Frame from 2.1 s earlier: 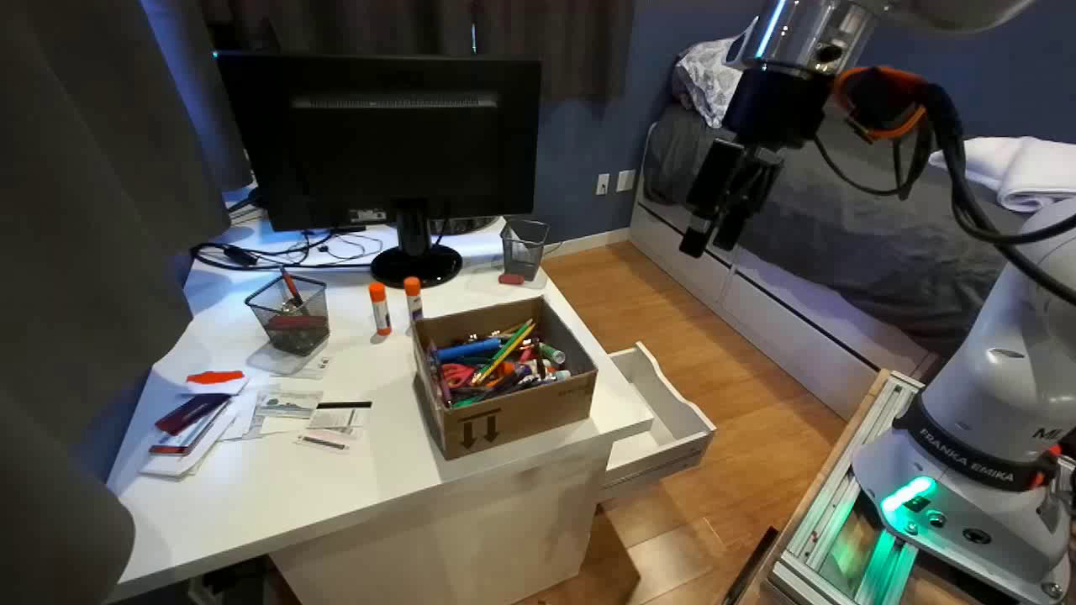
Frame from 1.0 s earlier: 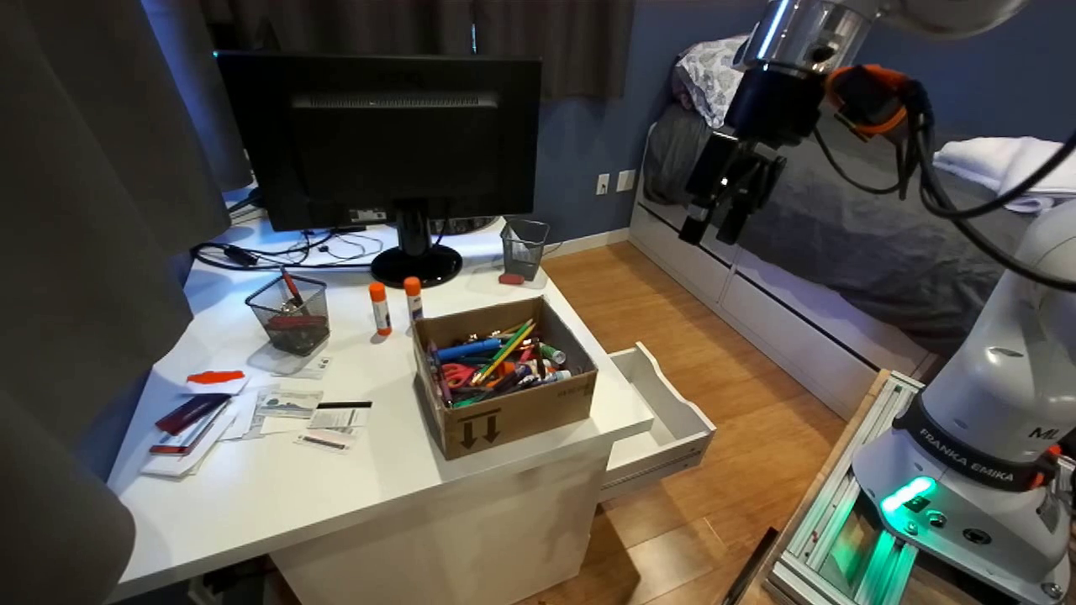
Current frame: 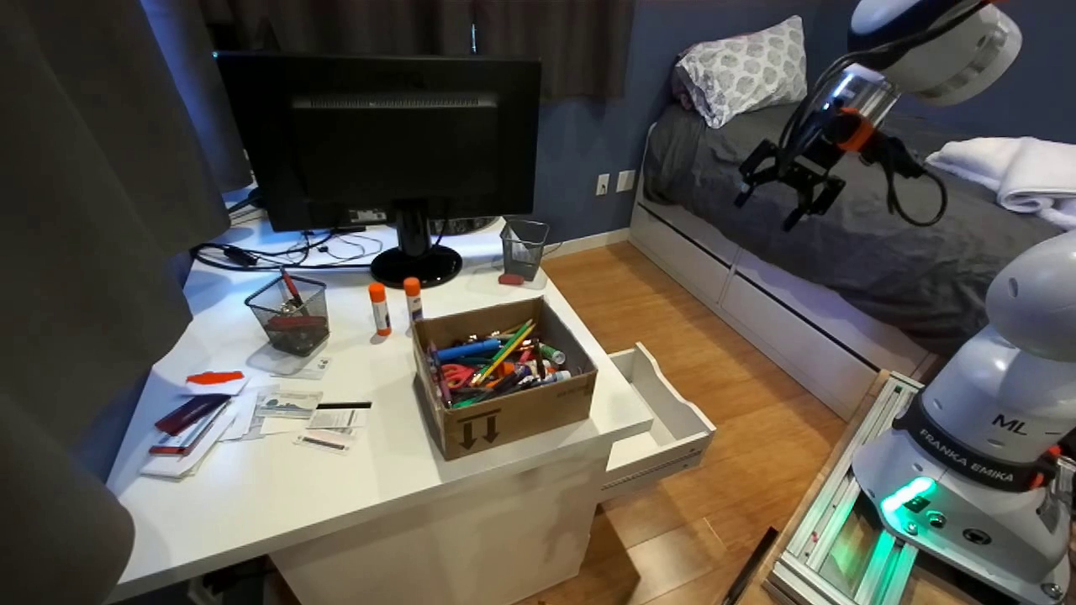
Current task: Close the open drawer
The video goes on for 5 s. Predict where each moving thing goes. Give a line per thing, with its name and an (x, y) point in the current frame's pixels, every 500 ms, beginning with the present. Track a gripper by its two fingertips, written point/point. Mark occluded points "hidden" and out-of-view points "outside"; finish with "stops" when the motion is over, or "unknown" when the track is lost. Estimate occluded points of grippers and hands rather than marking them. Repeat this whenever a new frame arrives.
gripper: (782, 229)/(739, 208) (763, 275)/(719, 257) (759, 276)/(715, 257) (762, 300)/(722, 280) (760, 324)/(726, 305) (730, 341)/(715, 330) (688, 345)/(688, 344) (677, 350)/(677, 349) (676, 351)/(676, 350) (669, 358)/(669, 358) (656, 361)/(656, 360)

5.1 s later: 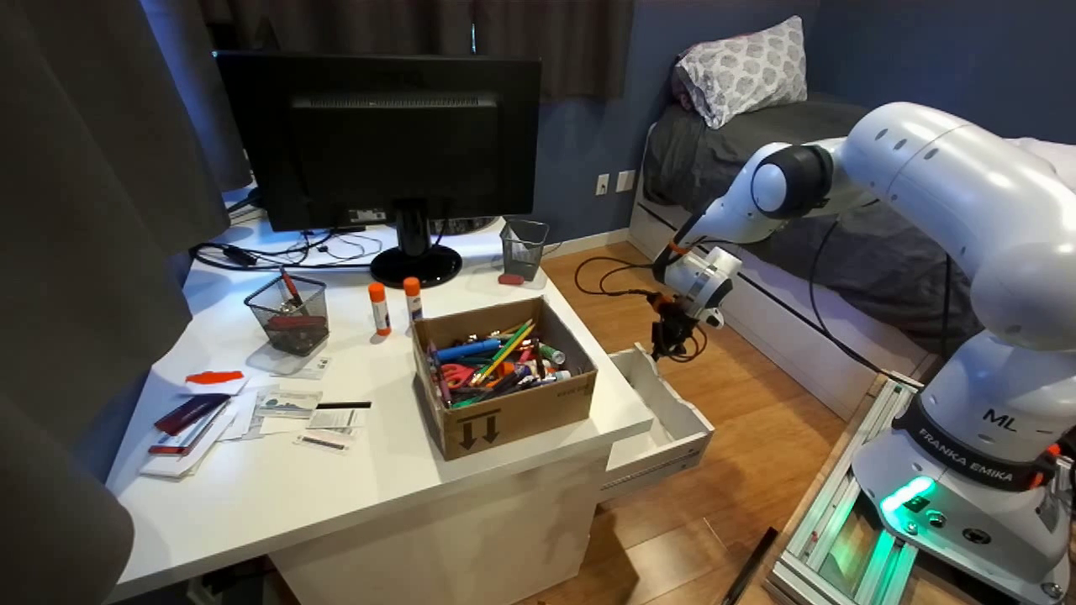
white desk drawer: (637, 420) (621, 426) (599, 434) (592, 436) (585, 439) (576, 442) (564, 445) (555, 448) stops
gripper: (654, 361)/(654, 361) (642, 363)/(642, 363) (618, 370)/(618, 370) (599, 371)/(599, 371) (598, 371)/(598, 371) (603, 377)/(602, 377) (590, 382)/(590, 382) (568, 380)/(568, 380) (563, 379)/(563, 379) (579, 380)/(579, 380) (570, 387)/(570, 387)

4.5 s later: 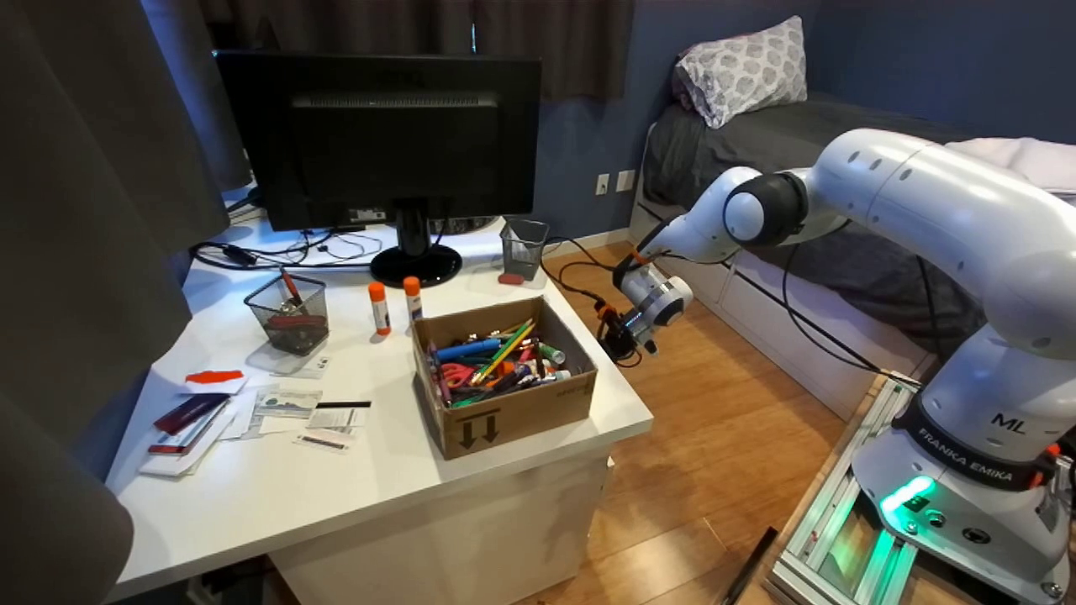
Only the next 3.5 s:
gripper: (579, 380)/(579, 380) (570, 387)/(570, 387) (568, 387)/(568, 387) (566, 384)/(566, 384) (556, 379)/(556, 379) (585, 373)/(584, 372) (612, 383)/(608, 379) (649, 363)/(626, 350)

